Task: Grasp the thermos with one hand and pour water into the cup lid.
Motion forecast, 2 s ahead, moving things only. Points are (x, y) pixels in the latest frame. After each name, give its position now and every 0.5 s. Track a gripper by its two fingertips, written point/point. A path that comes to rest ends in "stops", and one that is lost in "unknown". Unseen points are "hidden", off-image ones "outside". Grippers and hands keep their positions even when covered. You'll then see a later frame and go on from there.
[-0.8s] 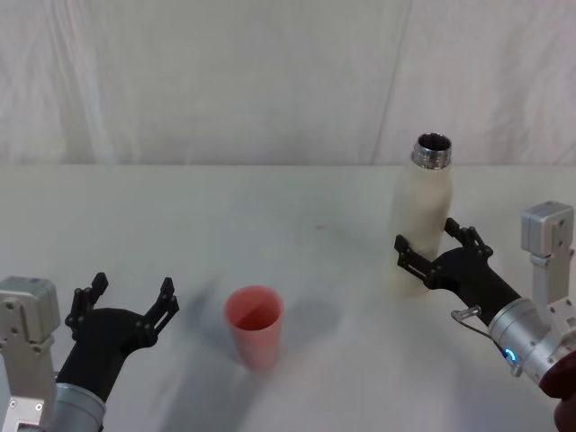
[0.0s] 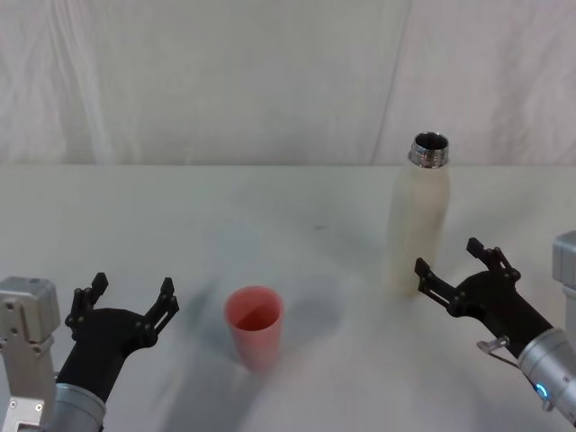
robot's right gripper: (412, 257)/(462, 240) (430, 258)/(485, 240) stops

